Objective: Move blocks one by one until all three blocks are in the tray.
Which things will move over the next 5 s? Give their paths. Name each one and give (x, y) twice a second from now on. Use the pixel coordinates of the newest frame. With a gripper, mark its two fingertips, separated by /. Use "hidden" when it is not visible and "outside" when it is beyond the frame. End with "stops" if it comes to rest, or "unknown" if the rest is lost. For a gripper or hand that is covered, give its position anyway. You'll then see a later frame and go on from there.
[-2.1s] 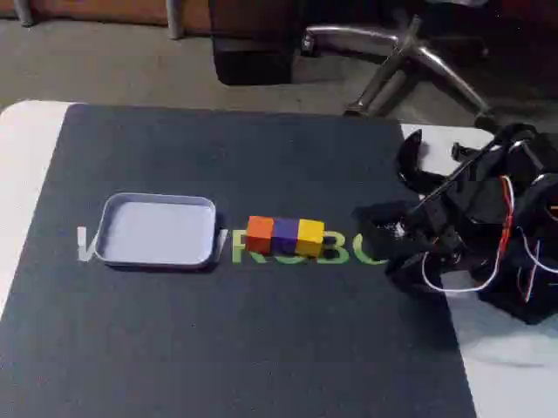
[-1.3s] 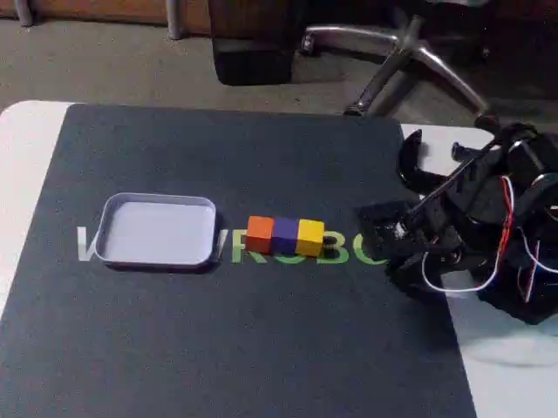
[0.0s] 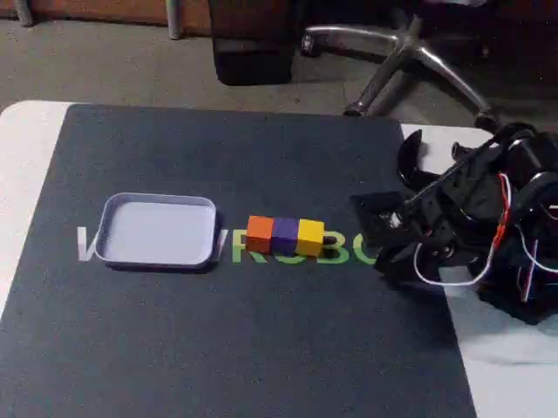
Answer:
gripper: (379, 272)/(379, 273) (372, 248)/(372, 248) (413, 216)/(414, 217) (401, 195)/(402, 196) (339, 210)/(338, 211) (346, 201)/(345, 203) (340, 214)/(340, 220) (315, 222)/(314, 233) (314, 216)/(312, 246) (308, 218)/(305, 248) (303, 231)/(302, 257)

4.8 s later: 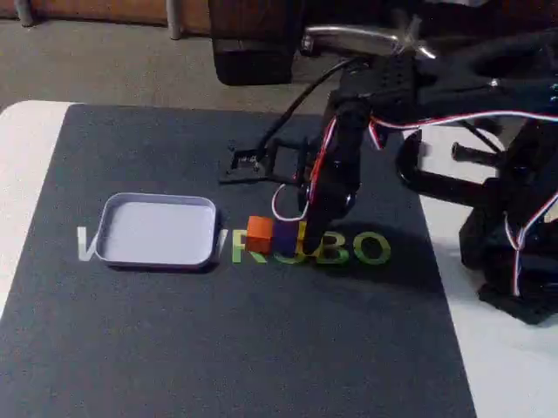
yellow block: (310, 238) (308, 235) (277, 223) (217, 237) (183, 227) (179, 241) (179, 225) stops
purple block: (284, 236) (282, 236) (268, 235) stops
orange block: (259, 234) (257, 234) (242, 233) stops
gripper: (307, 226)/(305, 256) (300, 233)/(300, 251) (279, 215)/(276, 233) (196, 234)/(184, 250) (178, 218)/(163, 230) (184, 217)/(151, 247) (245, 185)/(233, 212) (282, 187)/(279, 218) (282, 193)/(280, 231) (276, 198)/(274, 235) (274, 210)/(273, 247)

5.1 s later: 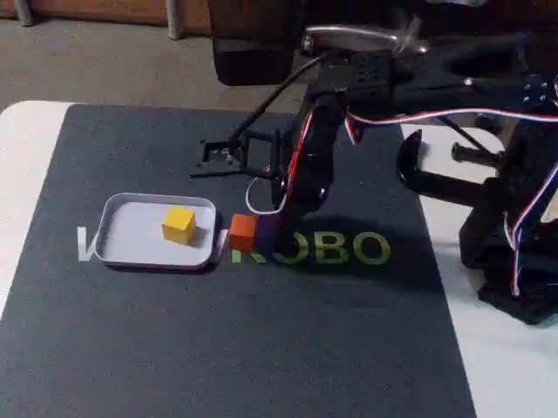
yellow block: (179, 225) (179, 225) (179, 225) (179, 225) (179, 225) (179, 225) hidden hidden hidden (184, 214) (184, 213)
purple block: (268, 235) (268, 235) (268, 234) (261, 233) (228, 234) (195, 234) (188, 235) stops
gripper: (275, 216)/(275, 252) (272, 225)/(272, 262) (260, 238)/(260, 267) (259, 234)/(258, 252) (249, 208)/(246, 226) (184, 227)/(174, 244) (172, 212)/(158, 226) (175, 214)/(162, 228) (178, 217)/(163, 234) (178, 217)/(160, 239) (236, 189)/(226, 214)

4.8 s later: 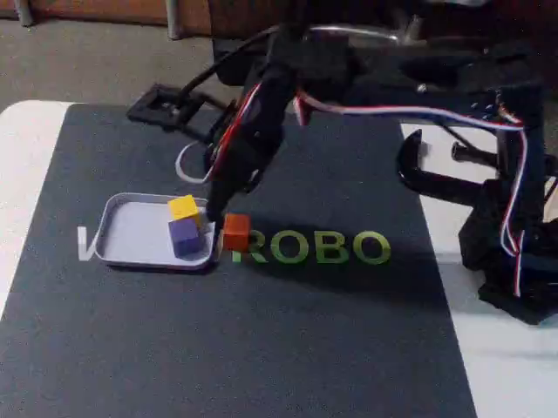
orange block: (235, 233) (235, 233) (235, 233) (235, 233) (235, 228) (234, 223) (234, 218) (173, 210) (161, 210) (139, 225) (116, 239)
gripper: (220, 200)/(207, 223) (237, 188)/(225, 227) (242, 196)/(232, 236) (239, 203)/(231, 241) (239, 211)/(233, 241) (237, 215)/(231, 239) (233, 211)/(227, 227) (170, 201)/(157, 215) (164, 206)/(150, 219) (163, 203)/(144, 220) (166, 202)/(129, 235)

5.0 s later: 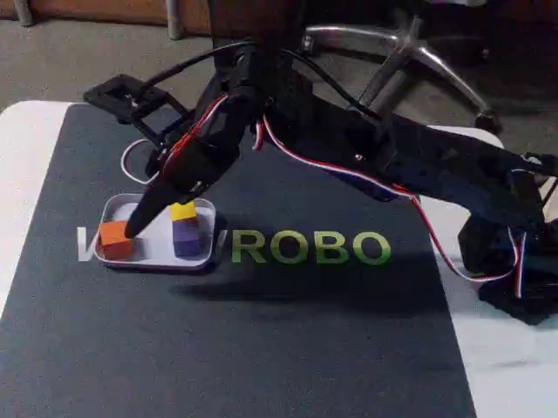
gripper: (166, 202)/(129, 235) (176, 186)/(142, 217) (168, 147)/(134, 175) (190, 104)/(168, 134) (270, 140)/(275, 184) (341, 159)/(350, 182) (371, 209)/(372, 210) (374, 247)/(375, 248) (384, 269)/(384, 270) stops

